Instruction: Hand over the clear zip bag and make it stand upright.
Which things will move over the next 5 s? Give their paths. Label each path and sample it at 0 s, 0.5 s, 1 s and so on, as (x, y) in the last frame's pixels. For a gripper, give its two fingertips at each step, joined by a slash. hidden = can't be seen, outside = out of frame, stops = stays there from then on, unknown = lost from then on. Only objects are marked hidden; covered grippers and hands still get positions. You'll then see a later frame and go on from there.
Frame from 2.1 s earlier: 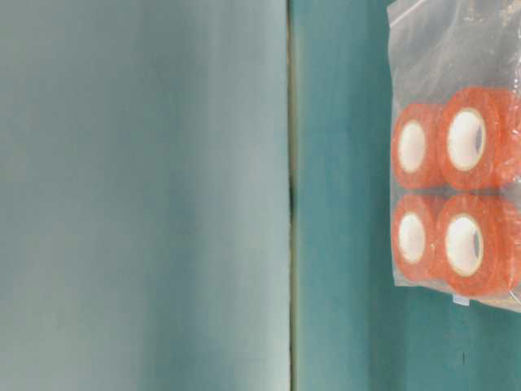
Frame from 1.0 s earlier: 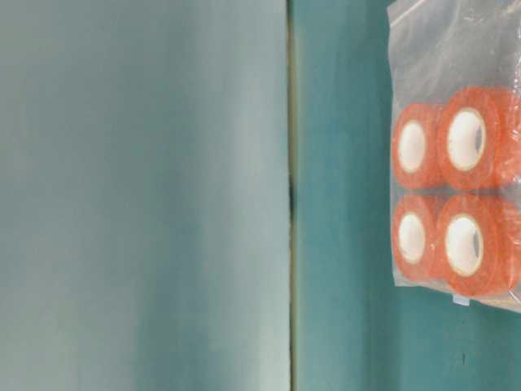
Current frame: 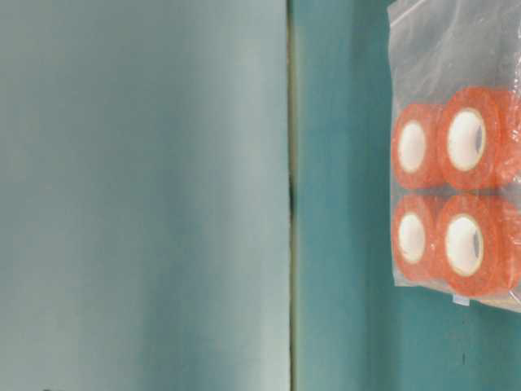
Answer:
clear zip bag with orange tape rolls: (462, 147) (462, 147) (462, 147) (460, 148) (440, 152) (389, 153) (343, 140) (315, 130) (275, 123) (270, 128) (275, 137)
left gripper: outside (413, 27)/(436, 0) (410, 59)/(451, 11) (428, 47)/(450, 21) (395, 47)/(399, 41) (293, 83)/(294, 78) (234, 98)/(235, 93) (197, 110)/(198, 105) (169, 128)/(170, 124) (171, 131)/(171, 127) (177, 133)/(176, 129)

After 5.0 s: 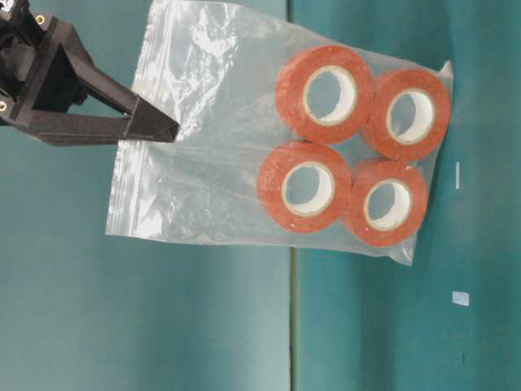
clear zip bag with orange tape rolls: (275, 137) (275, 136) (278, 137) (287, 145) (293, 159) (296, 169) (297, 169) (298, 167) (299, 166) stops
left gripper: (177, 134)/(176, 129) (179, 127)/(178, 125) (181, 123)/(179, 121) (188, 132)/(186, 131) (189, 156)/(188, 155) (186, 178)/(185, 175) (188, 177)/(186, 175) (194, 173)/(192, 171) (200, 168)/(198, 167) (205, 165)/(203, 163) (197, 154)/(189, 159)
right gripper: outside outside outside outside outside (264, 364)/(257, 347) (388, 281)/(361, 278) (439, 217)/(401, 225) (414, 180)/(385, 197) (396, 178)/(375, 195) (400, 178)/(381, 192)

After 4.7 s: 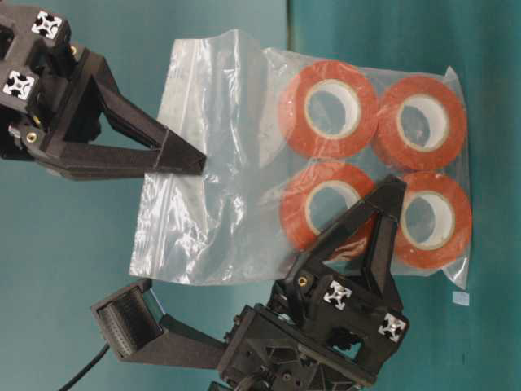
left gripper: (204, 165)/(201, 164) (192, 146)/(180, 155) (152, 120)/(157, 130) (122, 75)/(131, 77) (113, 39)/(117, 36) (111, 16)/(117, 13) (111, 7)/(116, 4) stops
right gripper: (399, 178)/(377, 194) (400, 178)/(385, 190) (401, 178)/(390, 187) stops

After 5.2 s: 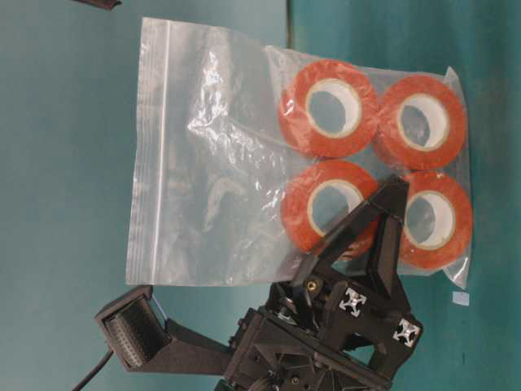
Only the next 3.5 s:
left gripper: (113, 6)/(120, 2) (113, 6)/(120, 2) (116, 6)/(123, 2) (123, 3)/(130, 2) (130, 1)/(136, 1) (135, 0)/(141, 0) outside outside

